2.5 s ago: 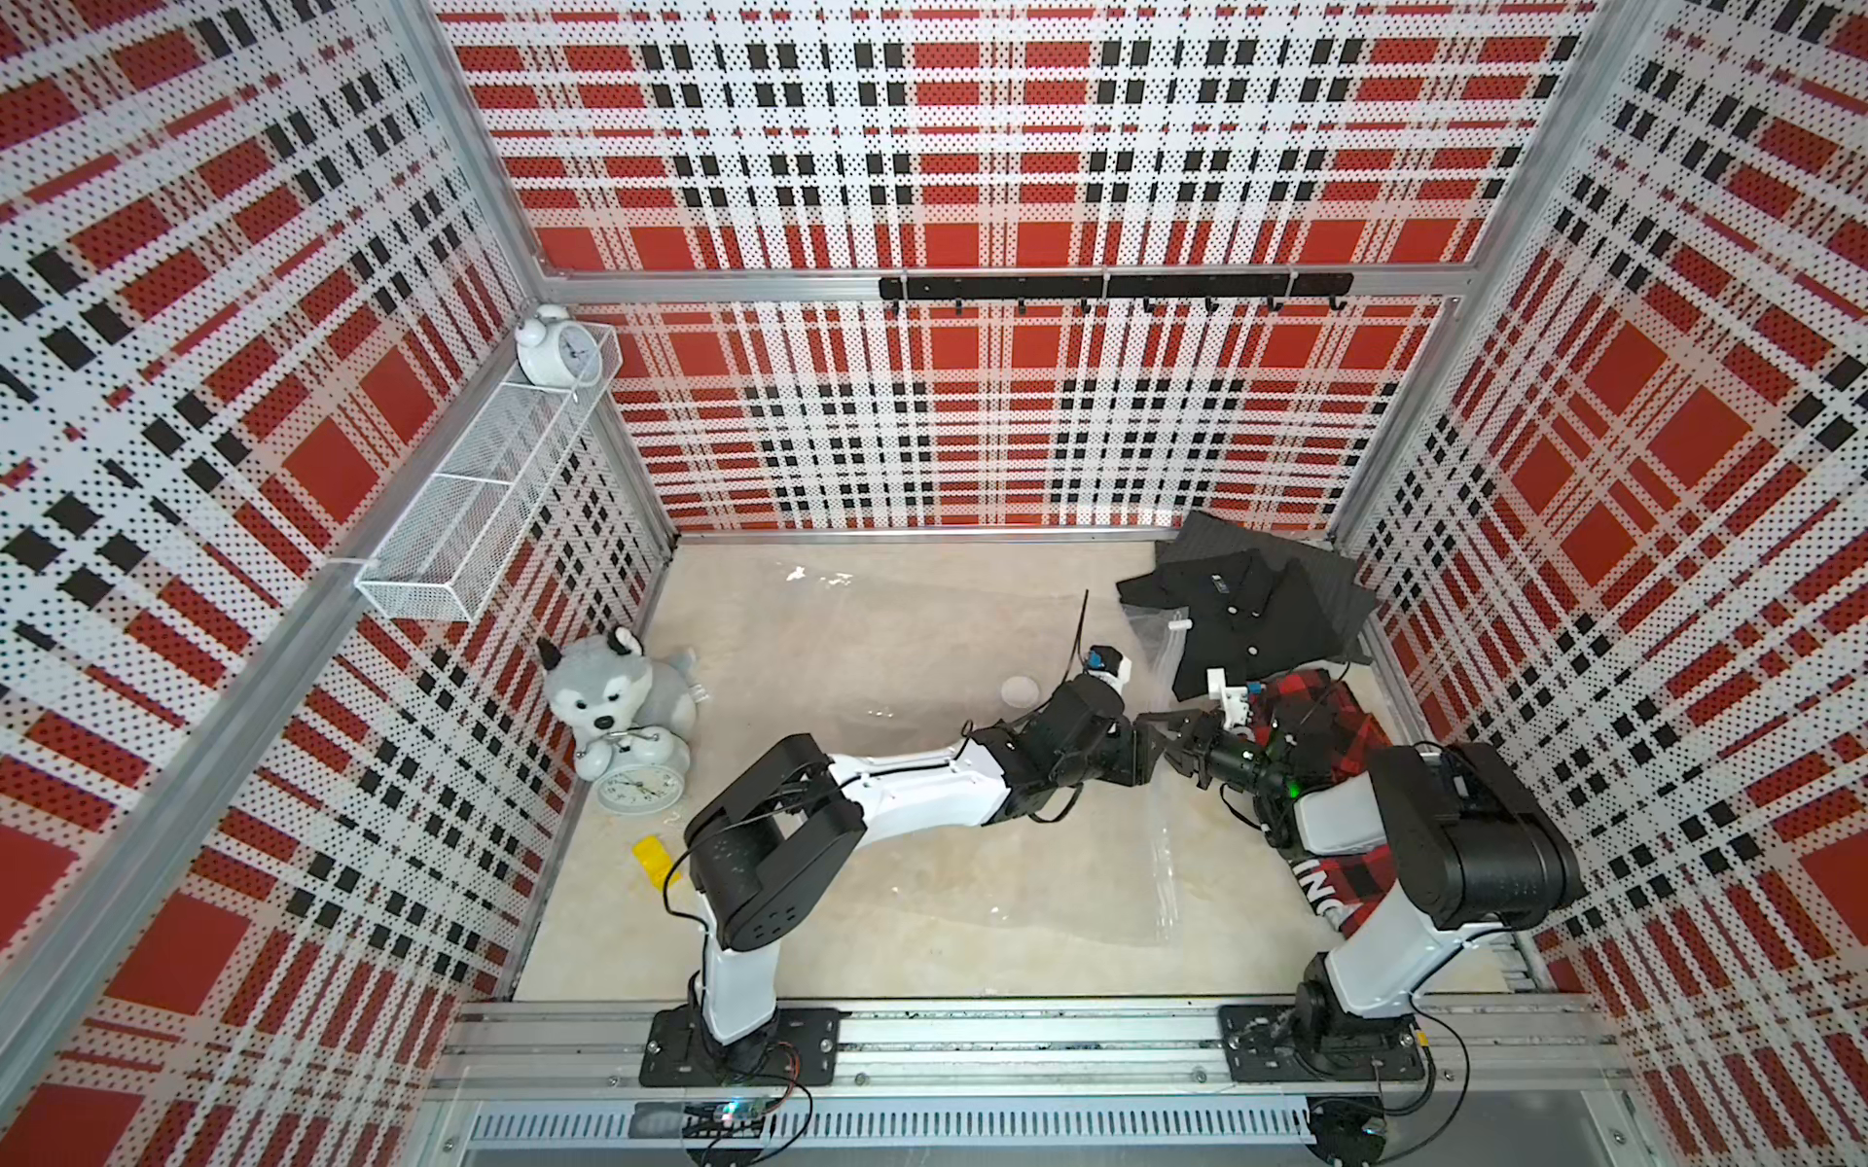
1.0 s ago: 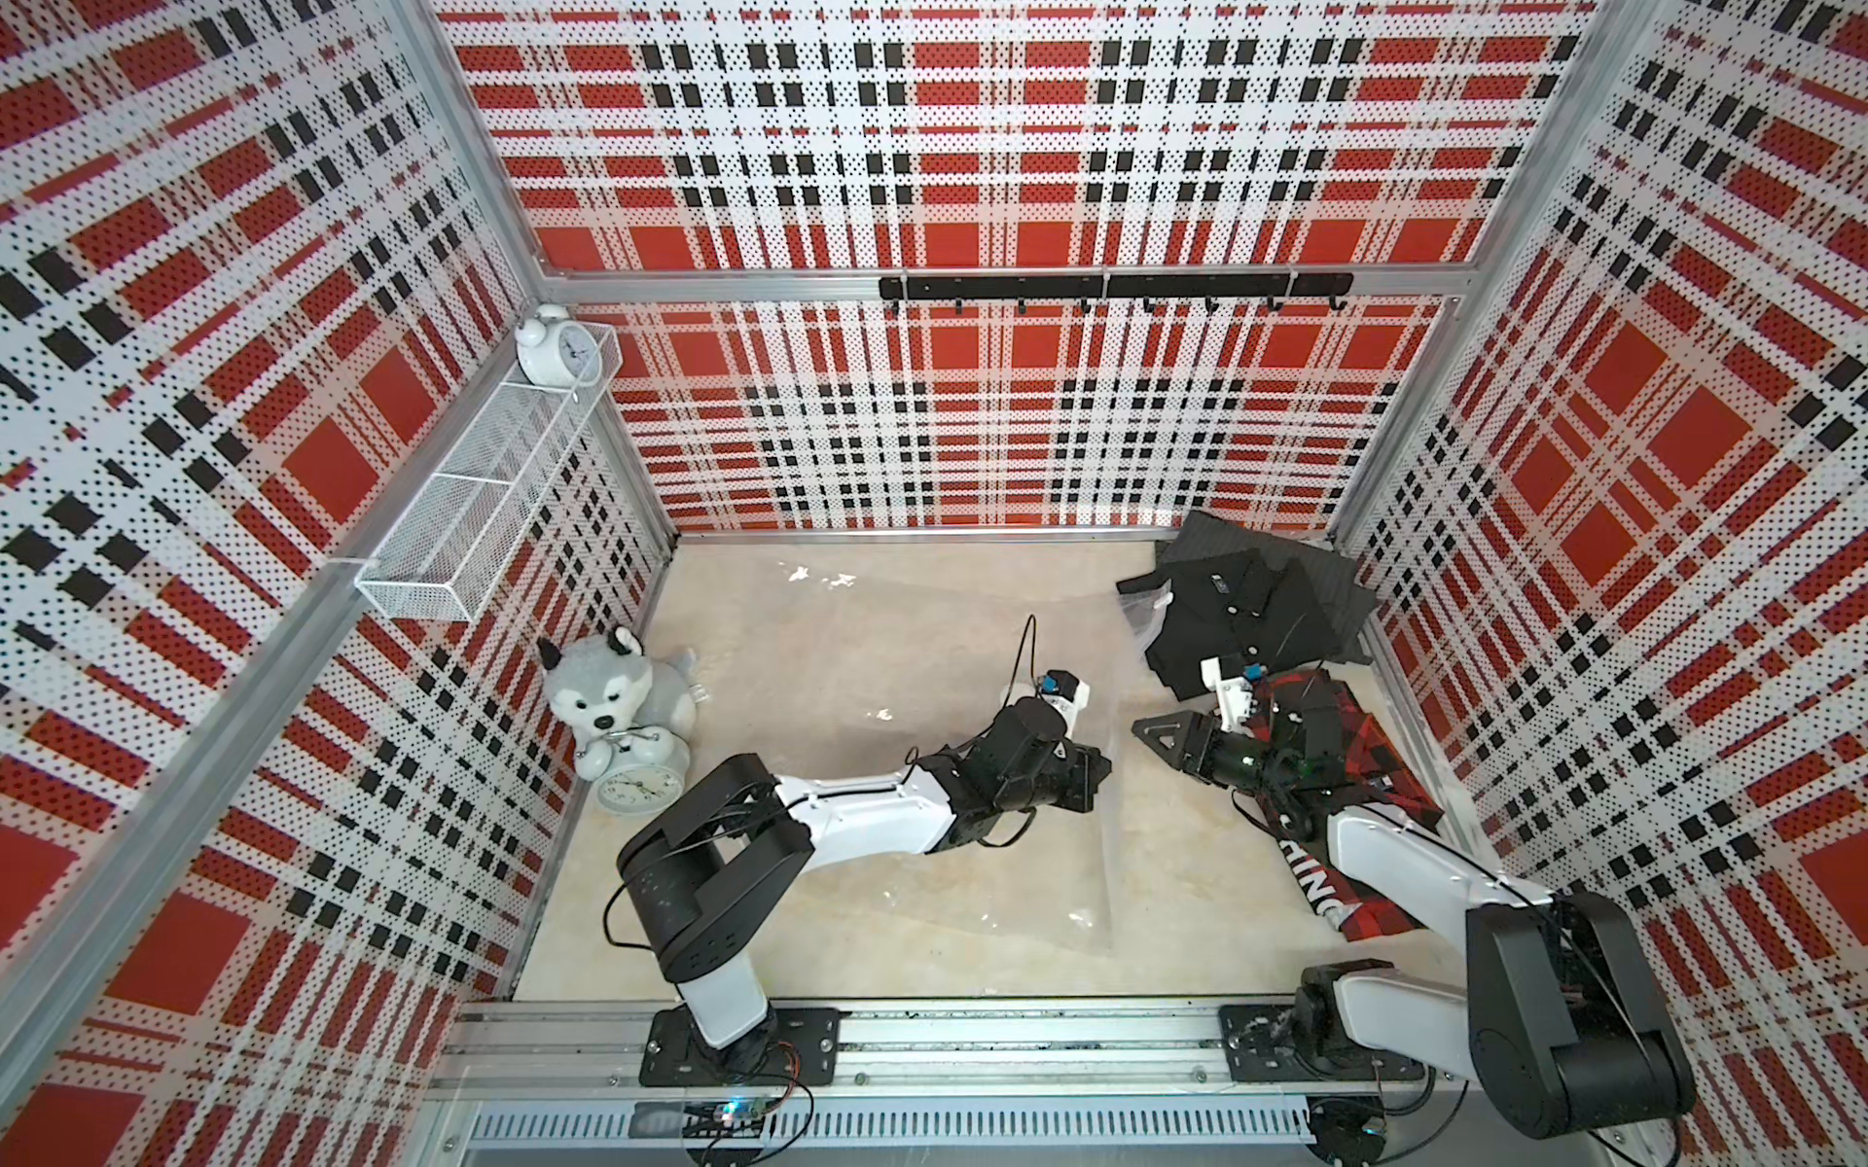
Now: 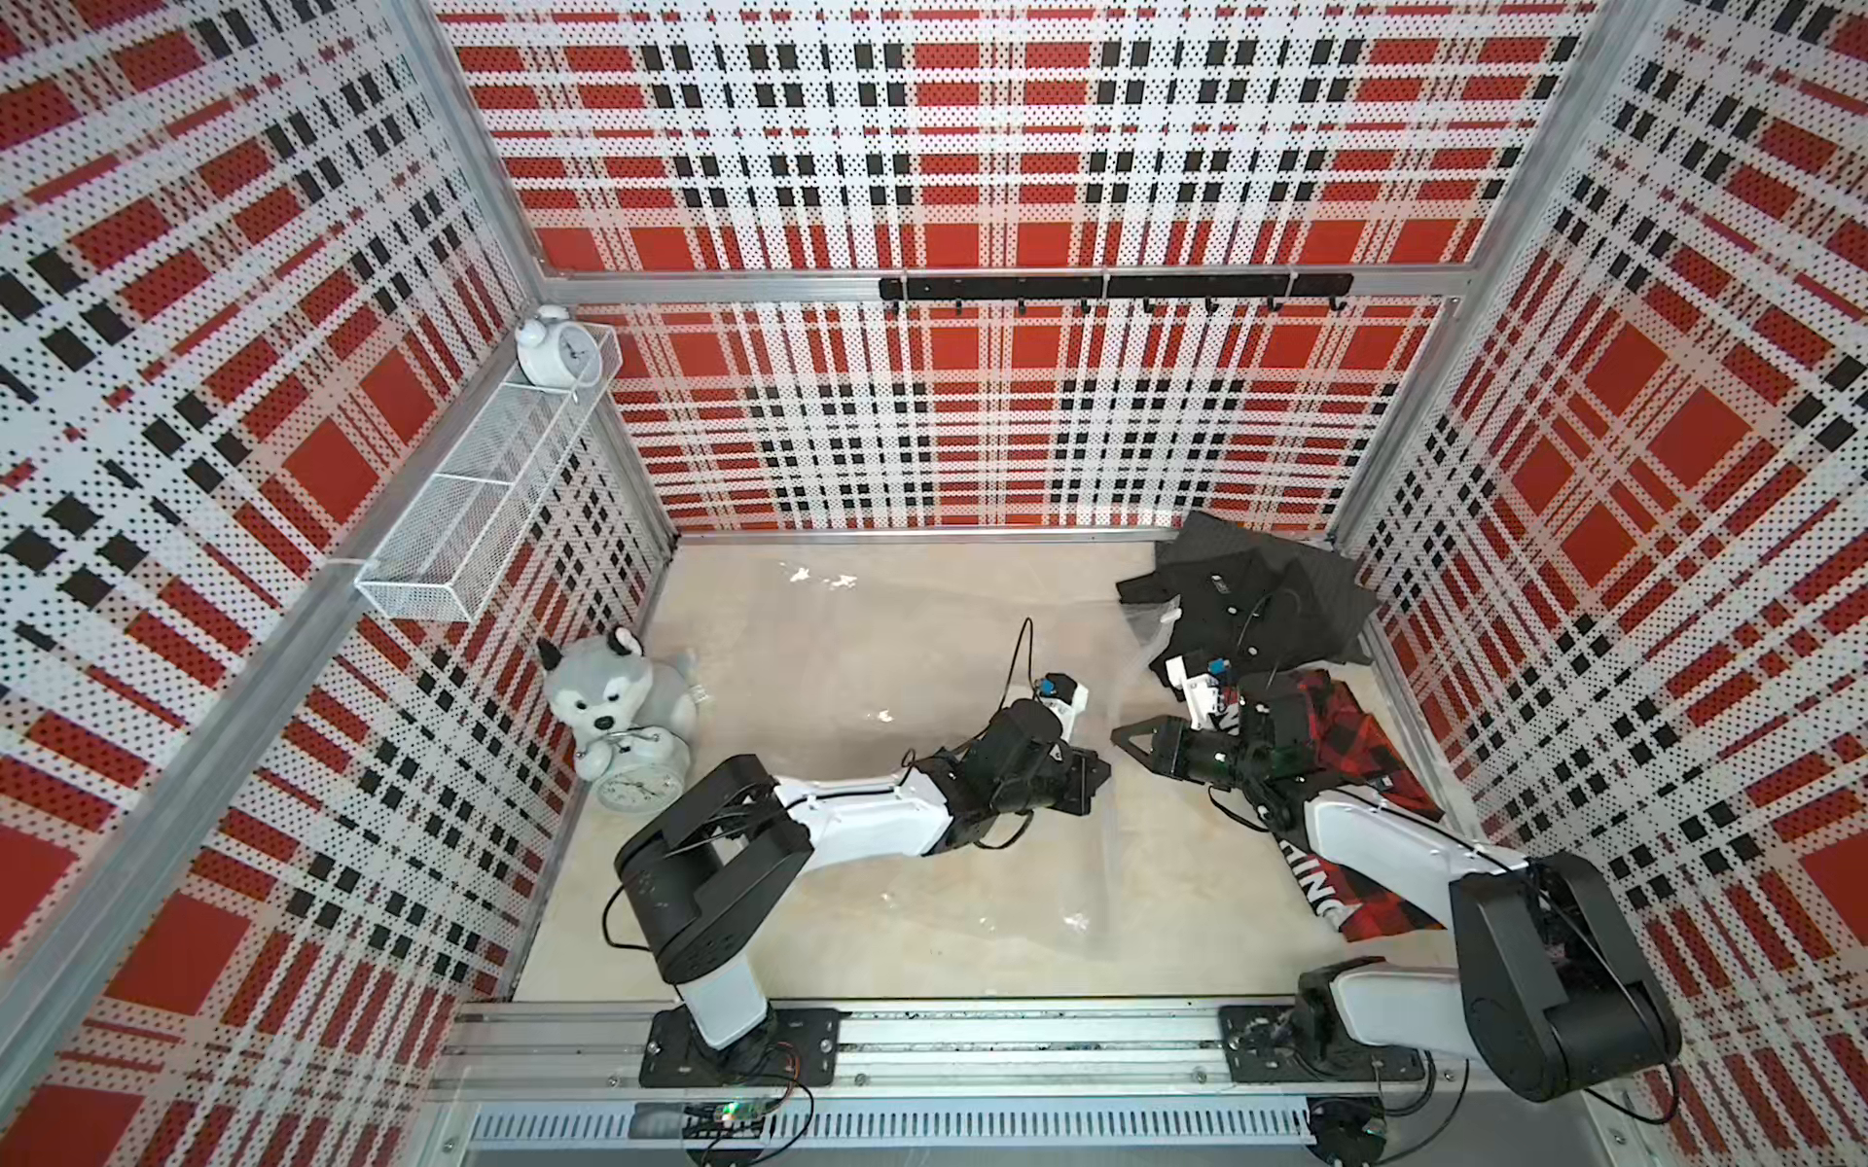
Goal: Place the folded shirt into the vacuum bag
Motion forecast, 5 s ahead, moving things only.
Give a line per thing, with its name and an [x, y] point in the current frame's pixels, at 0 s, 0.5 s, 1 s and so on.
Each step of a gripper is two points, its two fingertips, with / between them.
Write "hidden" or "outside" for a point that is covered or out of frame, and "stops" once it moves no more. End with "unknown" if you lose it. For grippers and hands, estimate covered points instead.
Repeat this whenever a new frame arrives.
robot's left gripper: [1106, 770]/[1106, 770] [1093, 766]/[1115, 769] [1091, 743]/[1127, 746] [1105, 718]/[1138, 721] [1085, 720]/[1118, 724] [1069, 730]/[1104, 733] [1116, 721]/[1128, 724] [1087, 703]/[1087, 703] [1076, 659]/[1076, 659] [1096, 678]/[1096, 678] [1071, 658]/[1071, 658]
robot's right gripper: [1115, 735]/[1120, 737] [1124, 741]/[1125, 742] [1130, 744]/[1131, 745] [1130, 748]/[1131, 749] [1133, 754]/[1134, 754] [1136, 748]/[1137, 748] [1141, 749]/[1143, 749] [1169, 758]/[1171, 759] [1159, 753]/[1186, 759] [1134, 736]/[1176, 746] [1139, 788]/[1185, 800]

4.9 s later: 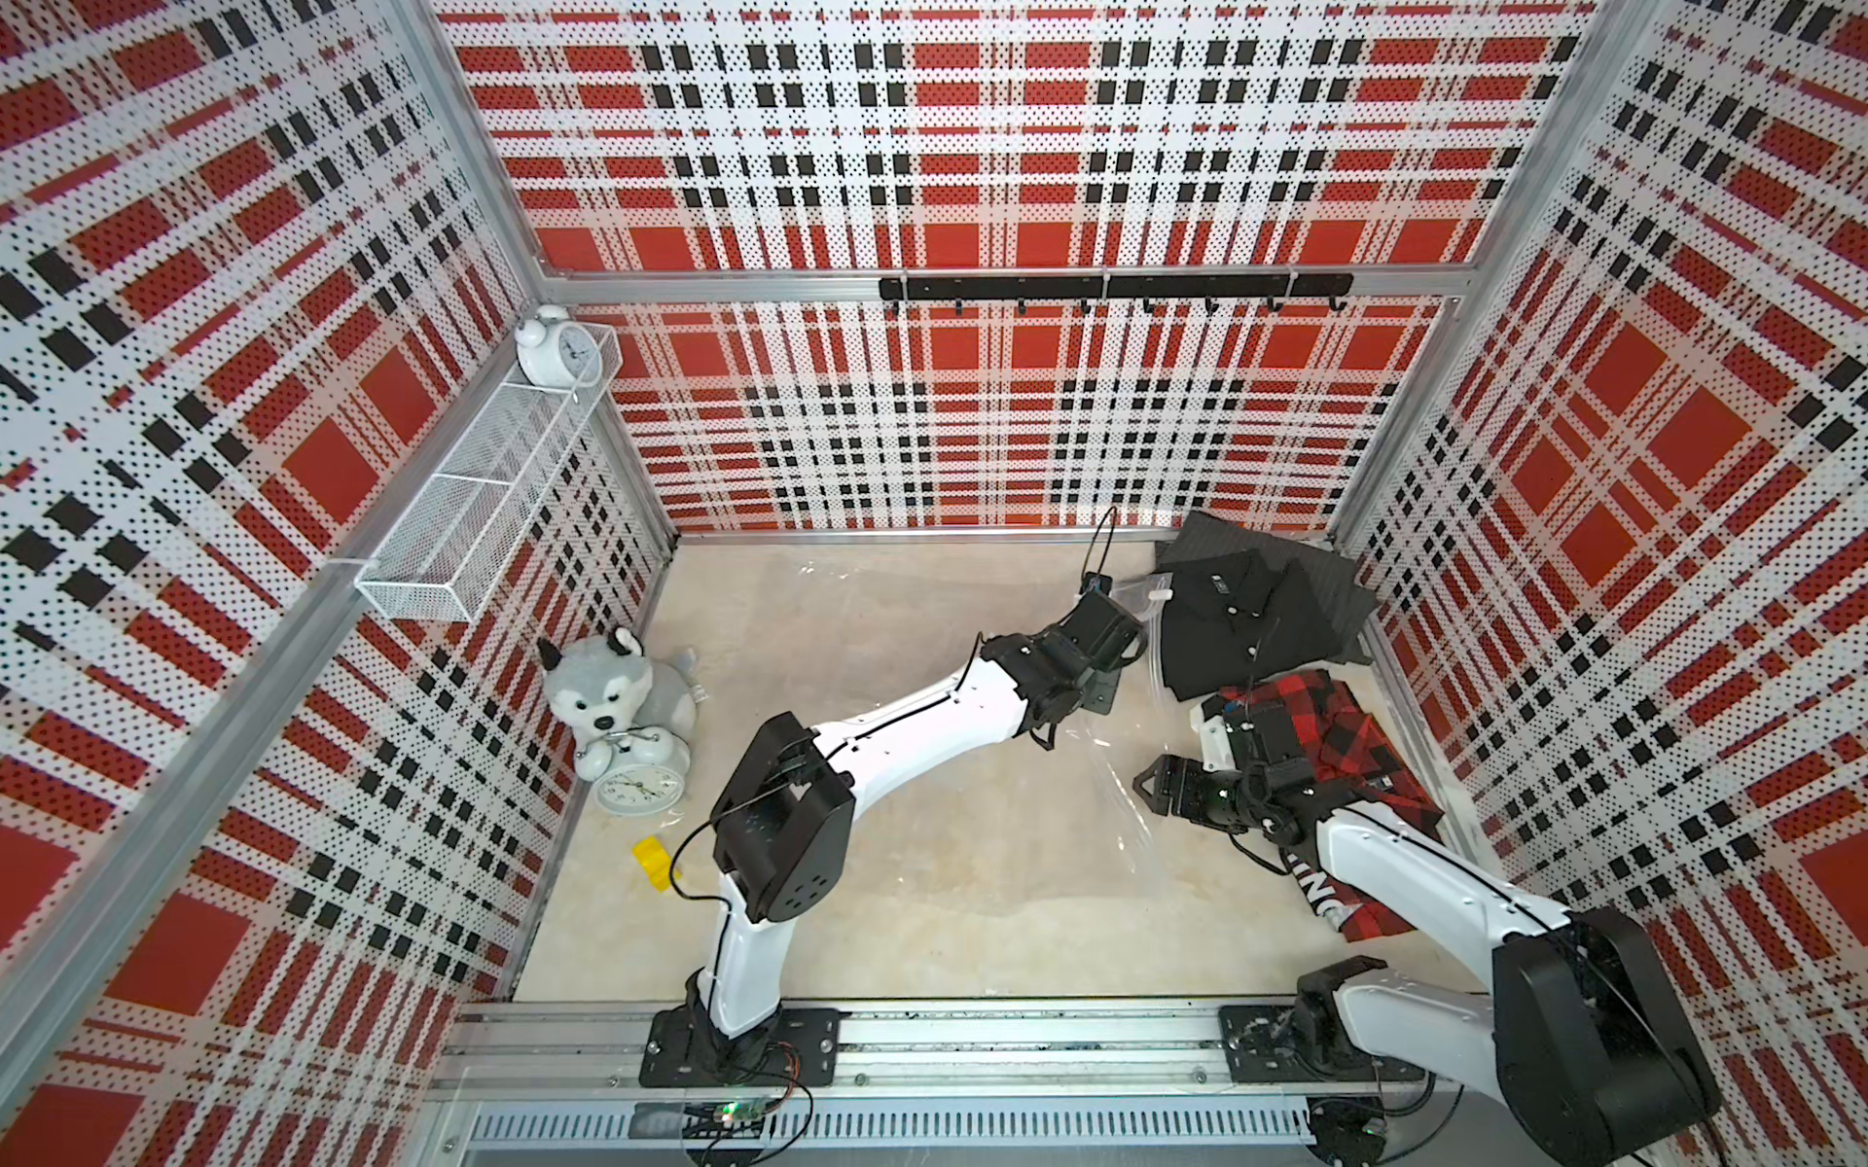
robot's left gripper: [1082, 664]/[1082, 664] [1017, 618]/[1017, 618] [1052, 670]/[1052, 670] [1069, 694]/[1070, 694] [1055, 685]/[1055, 685] [1017, 656]/[1017, 656] [1076, 703]/[1076, 704] [1102, 694]/[1102, 694] [1065, 691]/[1065, 691] stops
robot's right gripper: [1134, 785]/[1180, 798] [1147, 787]/[1188, 798] [1178, 724]/[1229, 740] [1152, 717]/[1201, 727] [1141, 672]/[1162, 677] [1108, 650]/[1123, 657] [1175, 669]/[1223, 686] [1232, 719]/[1285, 730] [1225, 722]/[1280, 729] [1208, 727]/[1263, 733] [1210, 722]/[1264, 729]

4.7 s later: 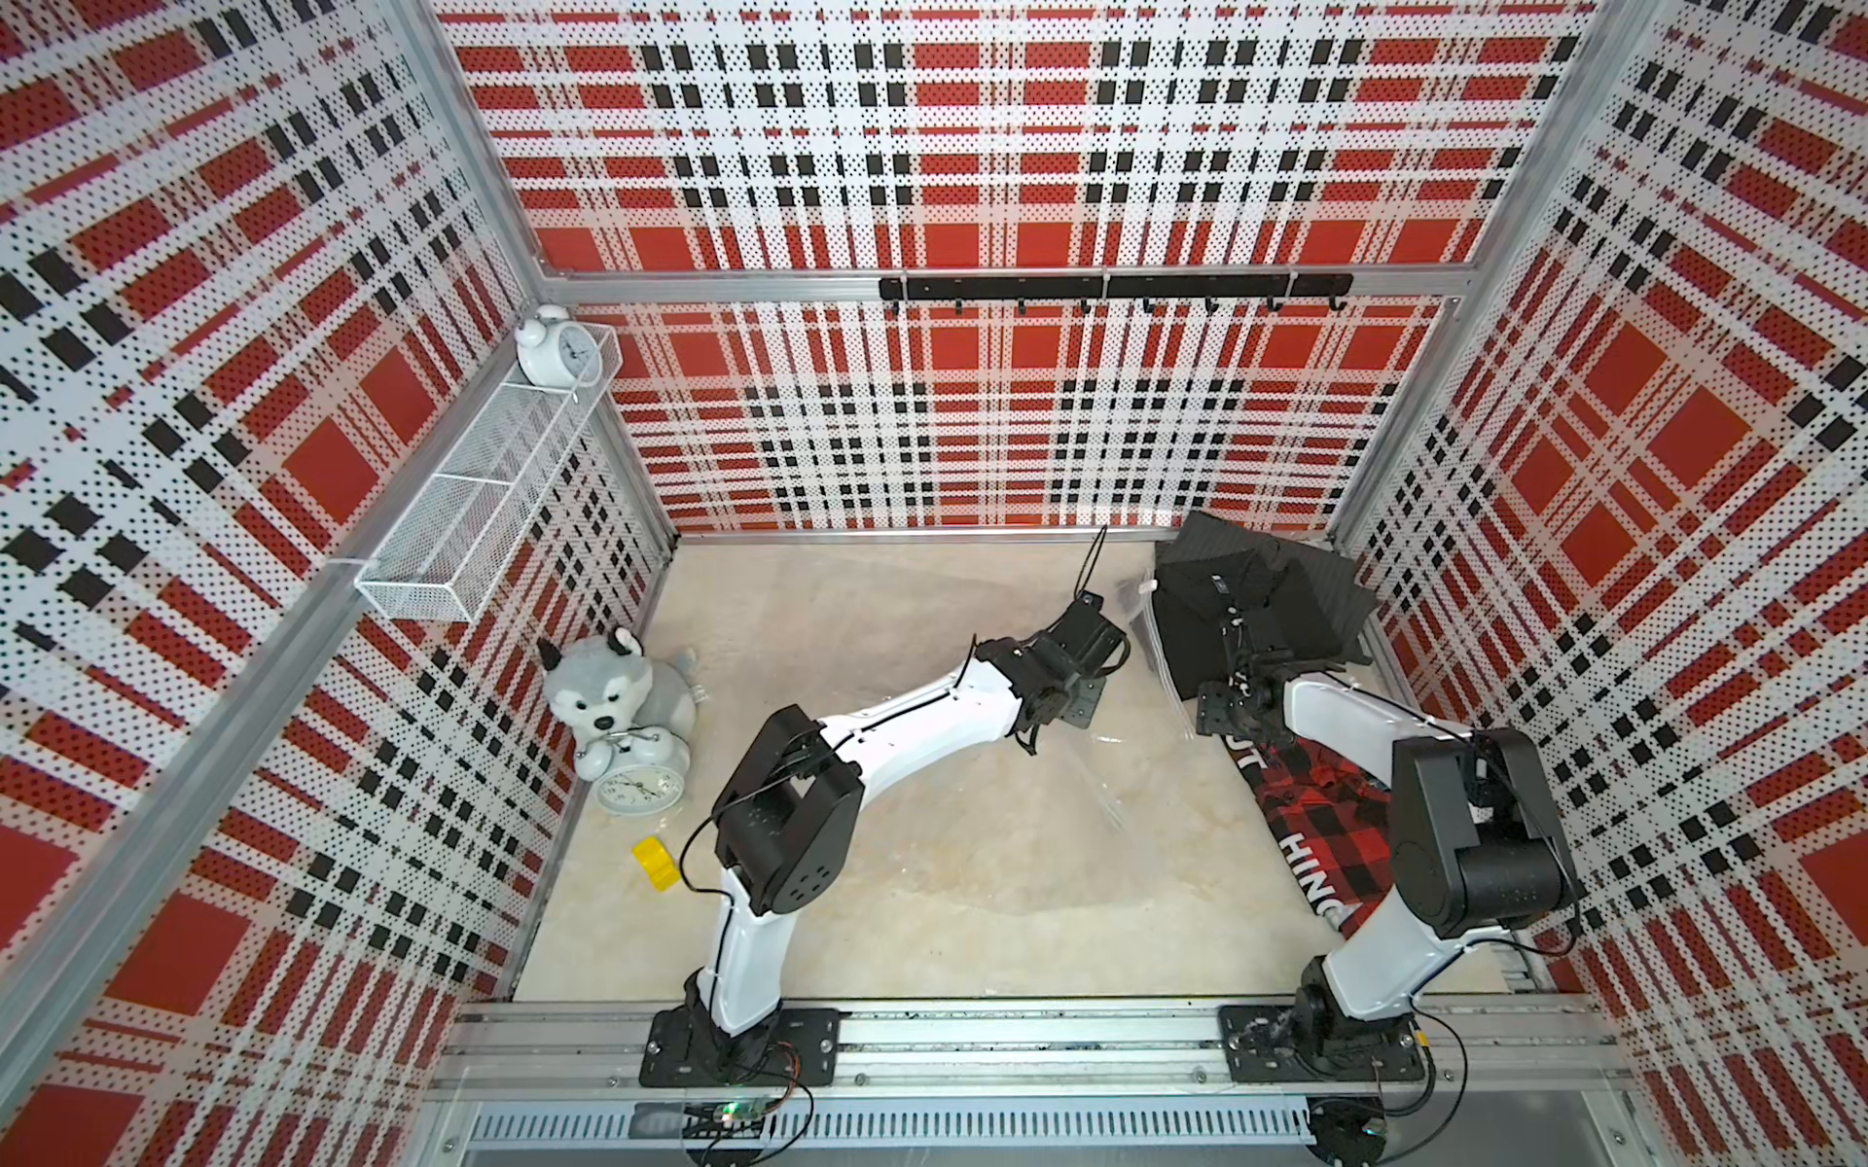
folded red plaid shirt: [1340, 799] [1340, 799] [1343, 814] [1343, 817] [1330, 801] [1308, 791] [1291, 787] [1278, 779] [1273, 777] stops
robot's left gripper: [1065, 684]/[1065, 684] [1079, 686]/[1079, 687] [1110, 694]/[1110, 694] [1137, 706]/[1137, 706] [1157, 729]/[1157, 729] [1160, 733]/[1160, 733] [1157, 725]/[1157, 725] [1175, 731]/[1176, 731] [1170, 730]/[1170, 730] stops
robot's right gripper: [1209, 717]/[1263, 724] [1218, 725]/[1260, 733] [1240, 736]/[1246, 738] [1256, 731]/[1261, 734] [1263, 711]/[1269, 714] [1219, 705]/[1224, 708] [1196, 719]/[1201, 722] [1188, 692]/[1193, 695] [1165, 695]/[1189, 707] [1200, 693]/[1265, 722] [1226, 775]/[1287, 814]

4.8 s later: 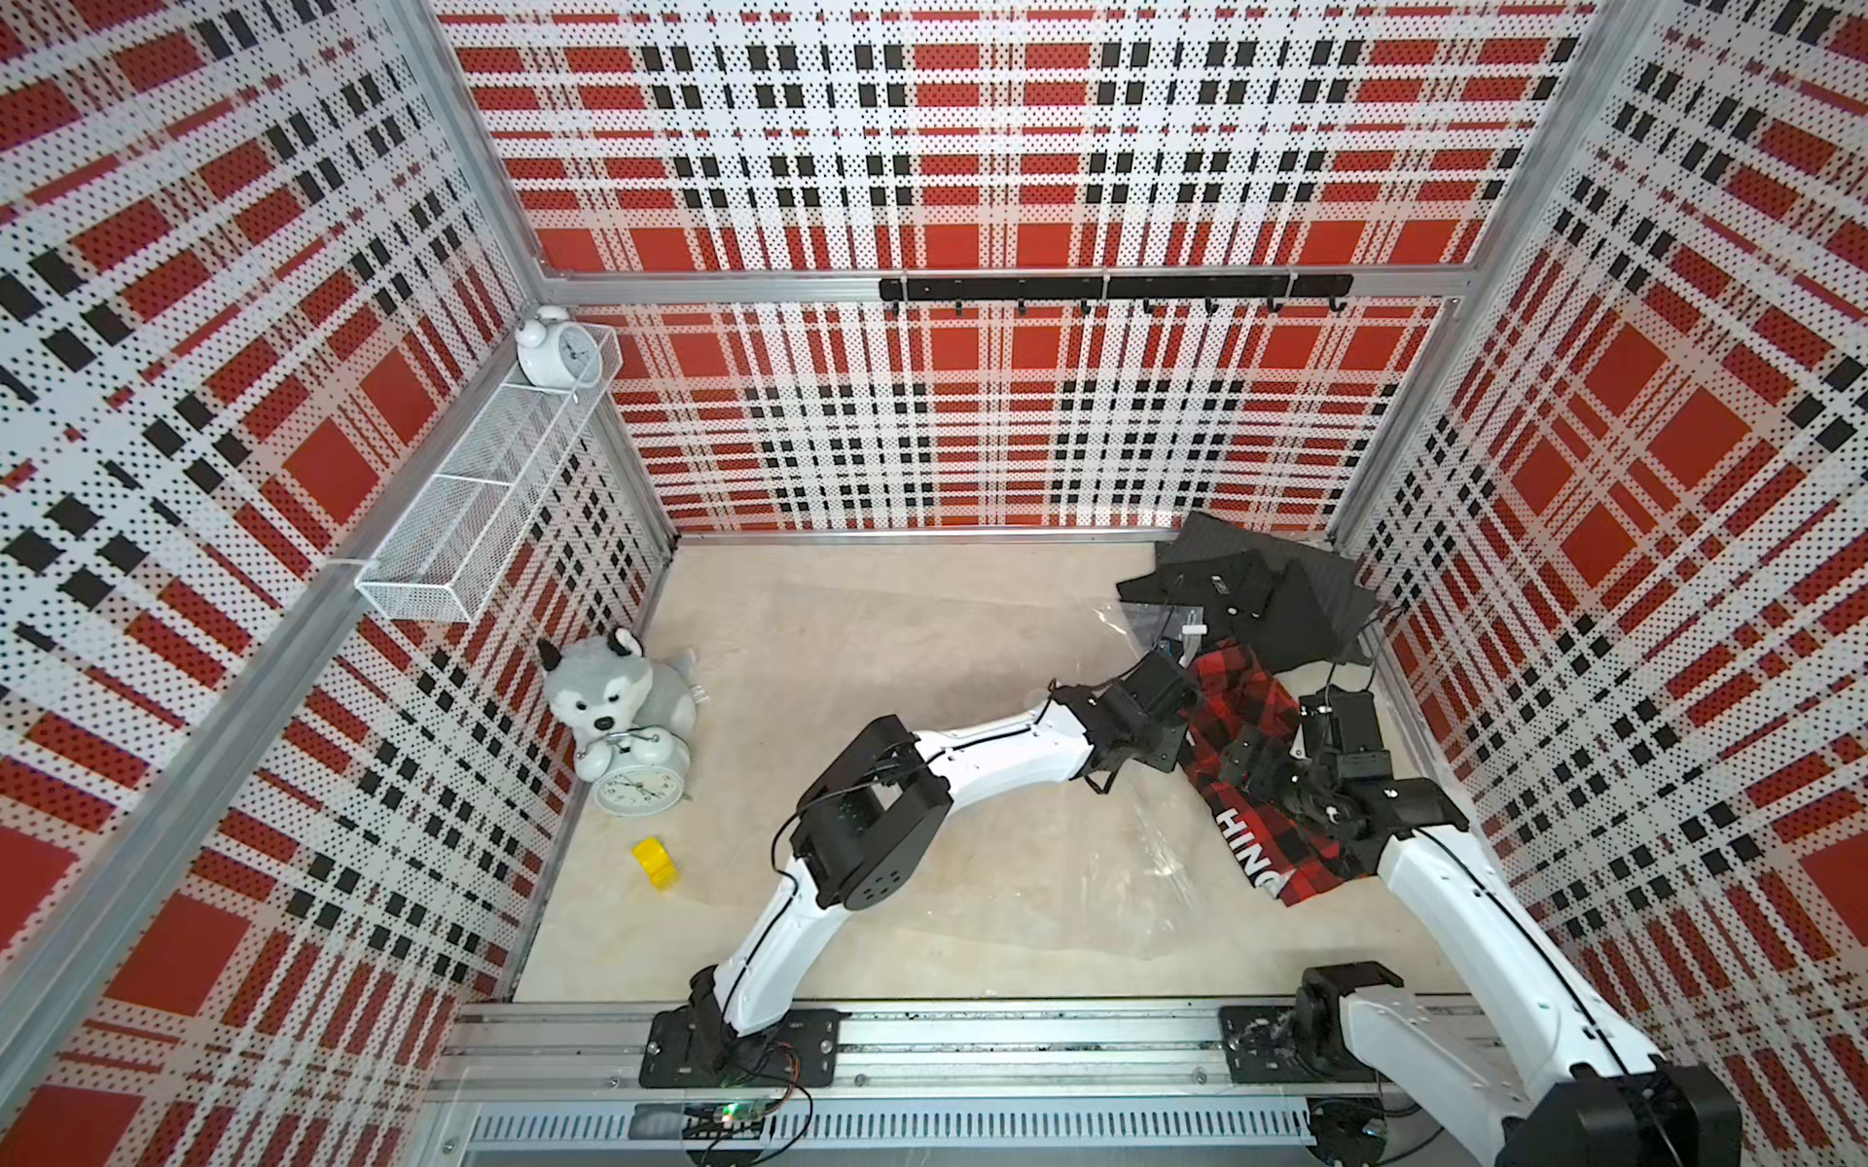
folded red plaid shirt: [1264, 773] [1258, 770] [1242, 756] [1234, 748] [1242, 756] [1249, 764] [1249, 764] [1249, 764] [1231, 771] [1216, 776] [1211, 778]
robot's left gripper: [1160, 728]/[1160, 728] [1160, 729]/[1160, 730] [1133, 705]/[1133, 705] [1132, 706]/[1142, 710] [1137, 741]/[1158, 750] [1135, 754]/[1164, 766] [1135, 768]/[1163, 780] [1152, 779]/[1153, 779] [1153, 777]/[1153, 777] [1138, 769]/[1138, 769] [1156, 749]/[1156, 749]
robot's right gripper: [1224, 754]/[1290, 790] [1235, 818]/[1289, 855] [1197, 823]/[1237, 847] [1199, 798]/[1251, 822] [1194, 819]/[1245, 836] [1187, 811]/[1238, 825] [1192, 831]/[1243, 847] [1212, 836]/[1216, 837] [1191, 786]/[1195, 787] [1146, 814]/[1149, 816] [1134, 803]/[1156, 812]

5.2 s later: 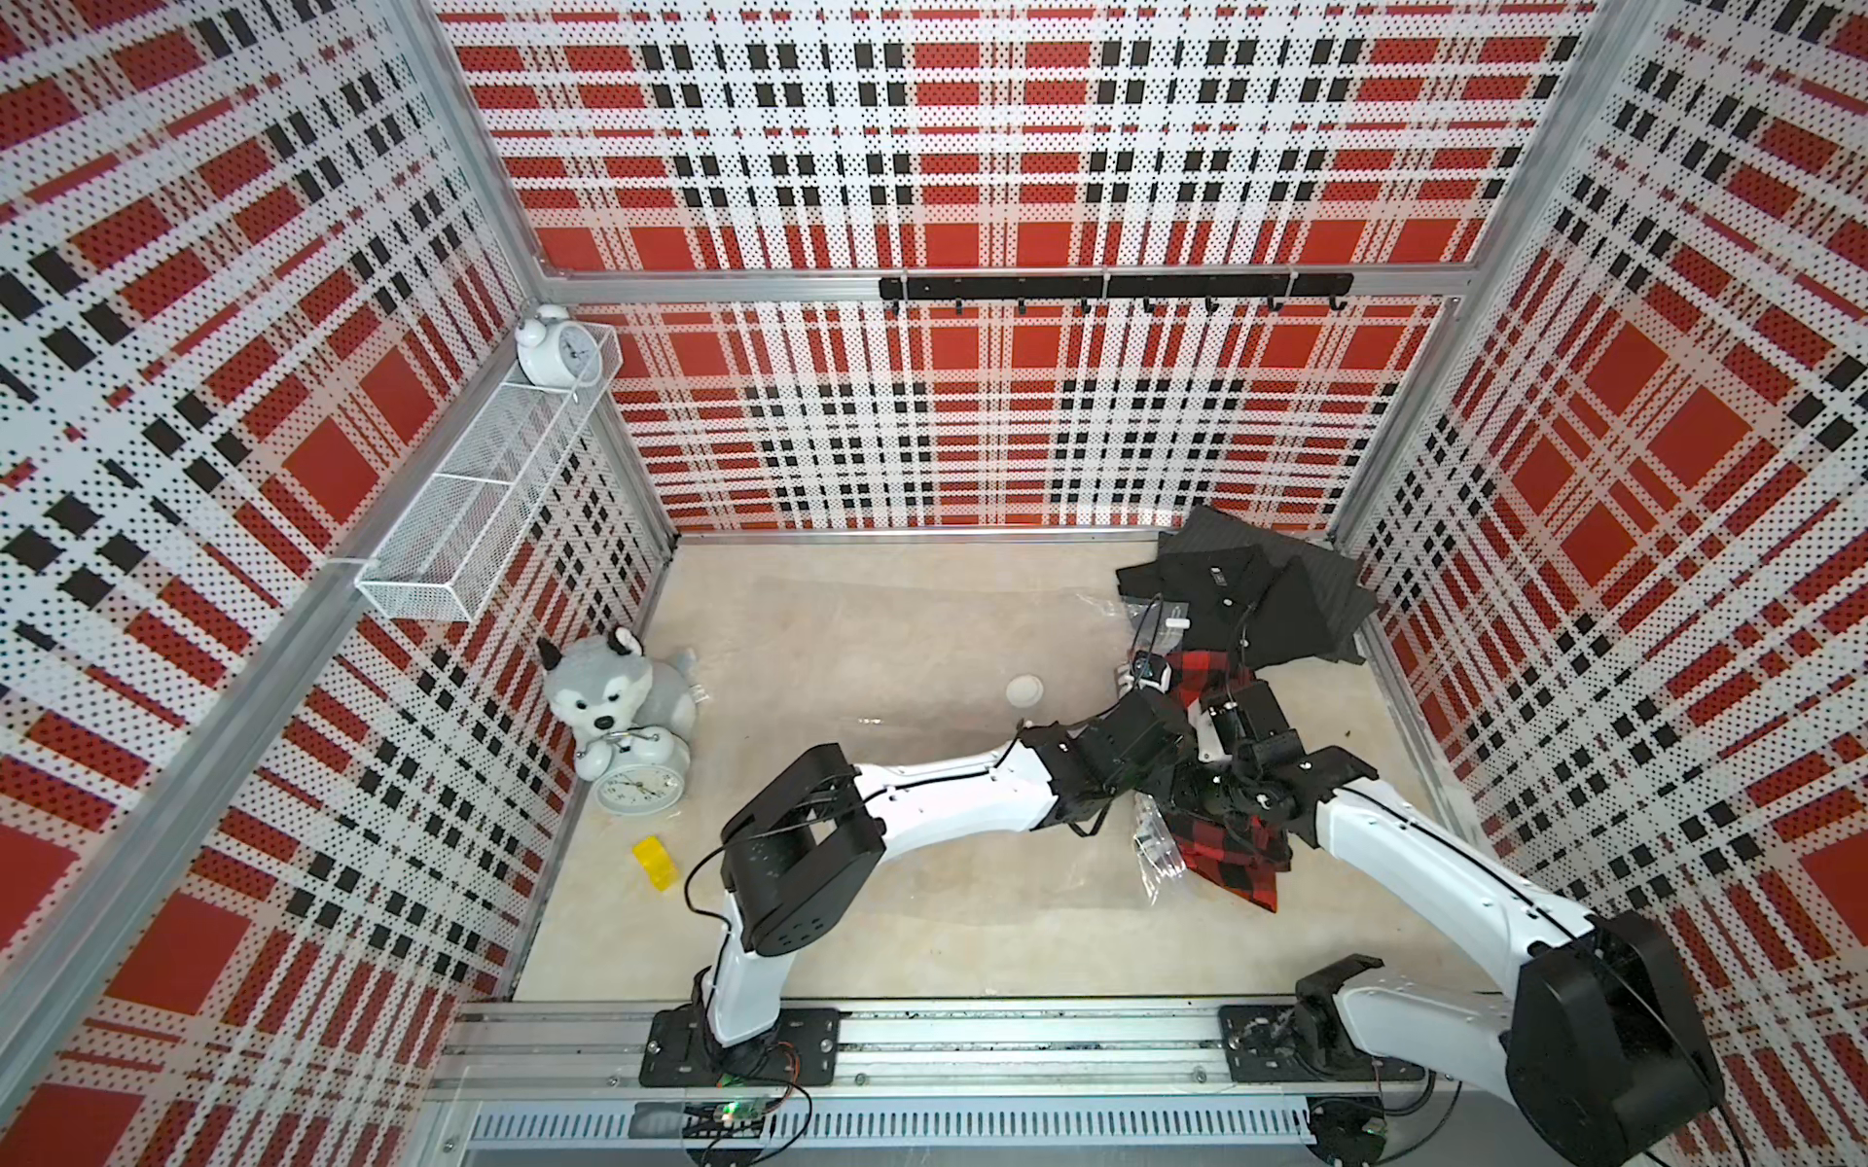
folded red plaid shirt: [1208, 779] [1208, 779] [1205, 779] [1200, 779] [1196, 779] [1191, 779] [1186, 776] [1173, 767] [1156, 764] stops
robot's left gripper: [1158, 743]/[1158, 743] [1152, 745]/[1152, 745] [1143, 749]/[1143, 749] [1140, 755]/[1140, 755] [1144, 755]/[1144, 755] [1143, 751]/[1143, 751] [1153, 758]/[1153, 758] [1166, 759]/[1166, 759] [1168, 763]/[1168, 763] [1155, 749]/[1167, 753] [1170, 683]/[1205, 695]
robot's right gripper: [1146, 789]/[1171, 798] [1158, 767]/[1186, 777] [1144, 749]/[1162, 757] [1133, 764]/[1156, 776] [1135, 776]/[1158, 789] [1168, 731]/[1216, 762] [1217, 788]/[1266, 837] [1198, 797]/[1213, 813] [1149, 809]/[1180, 832] [1202, 748]/[1249, 785] [1229, 704]/[1265, 743]

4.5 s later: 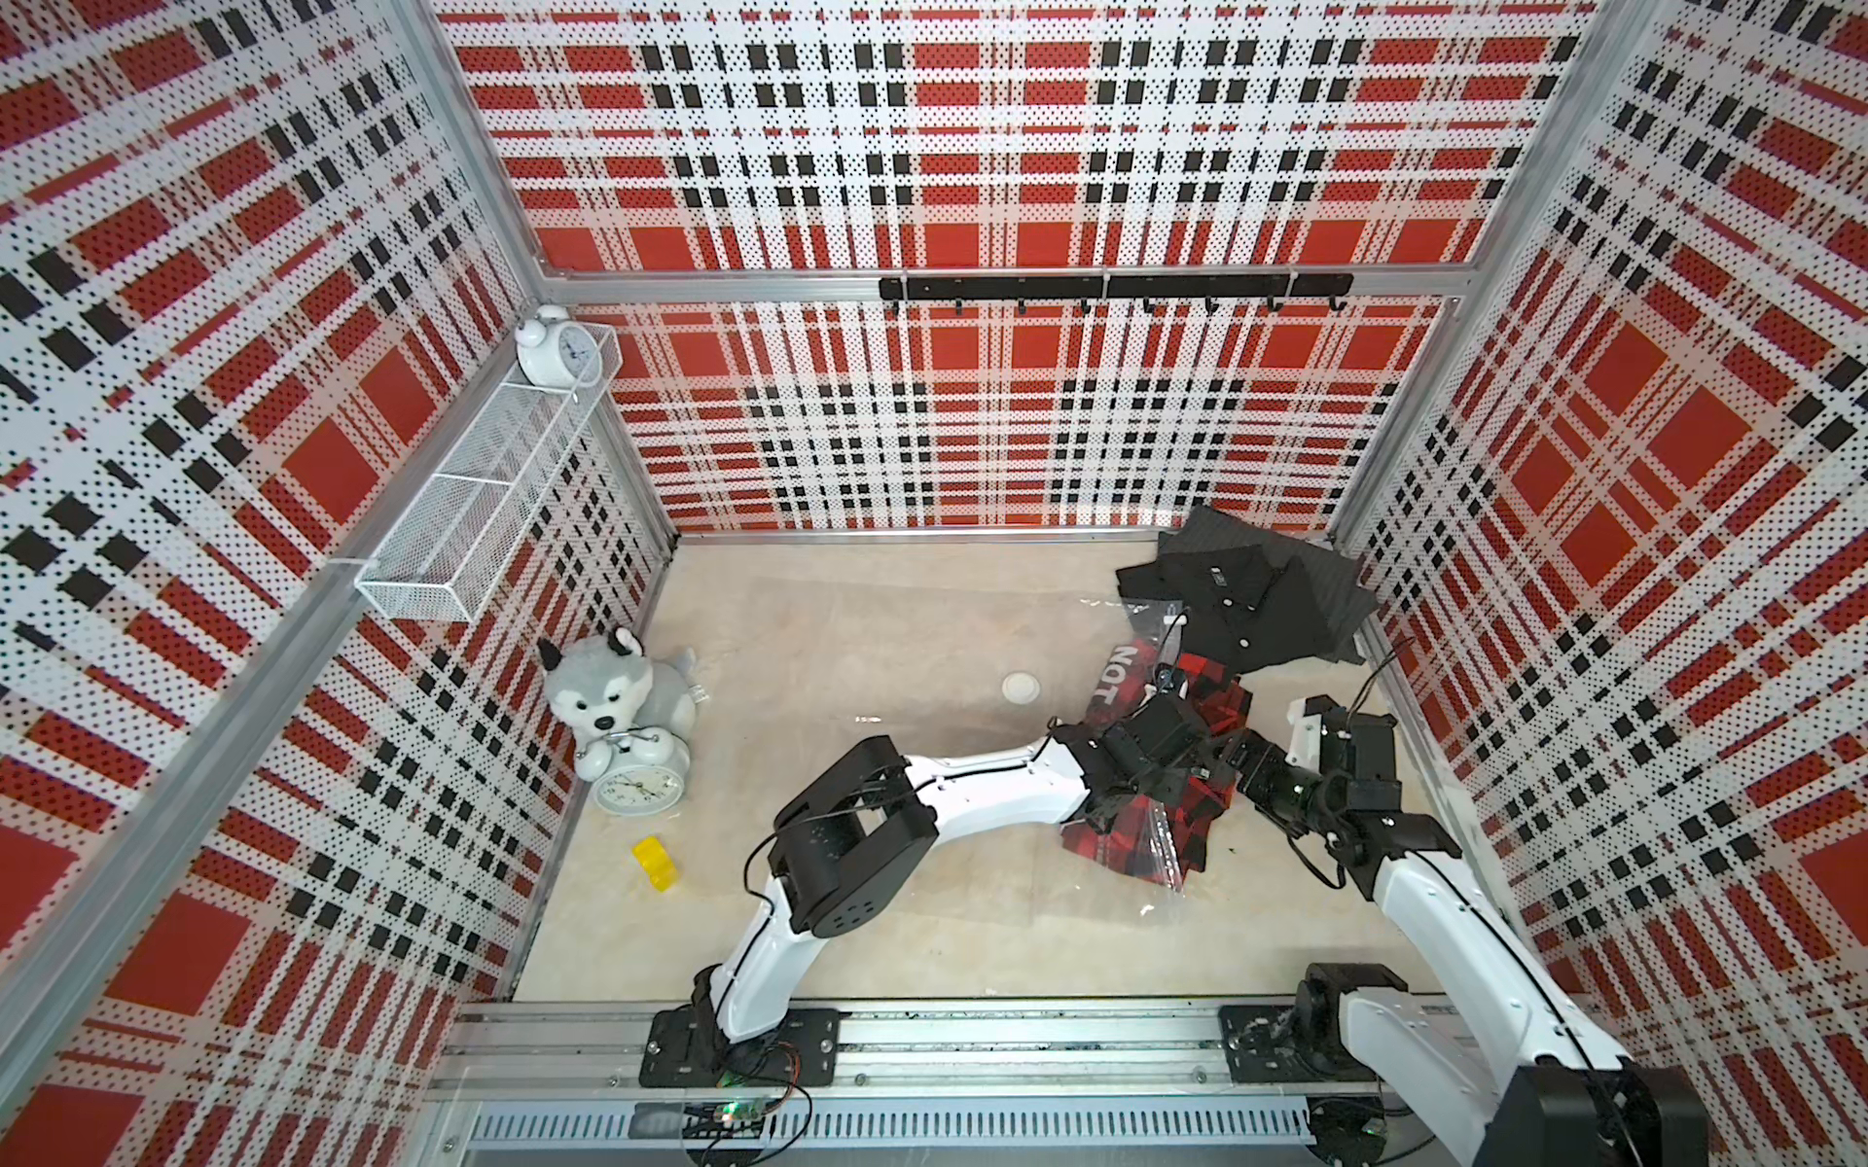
robot's left gripper: [1155, 749]/[1167, 753] [1171, 682]/[1205, 695] [1157, 683]/[1192, 698] [1181, 700]/[1187, 703] [1163, 692]/[1196, 706] [1146, 704]/[1184, 723] [1154, 718]/[1155, 718] [1171, 701]/[1171, 701] stops
robot's right gripper: [1202, 748]/[1250, 785] [1229, 704]/[1265, 743] [1214, 687]/[1242, 721] [1210, 703]/[1219, 715] [1199, 712]/[1204, 719] [1198, 721]/[1203, 728] [1200, 718]/[1205, 725] [1188, 717]/[1191, 720] [1161, 692]/[1176, 706] [1189, 716]/[1235, 750] [1190, 775]/[1213, 794]

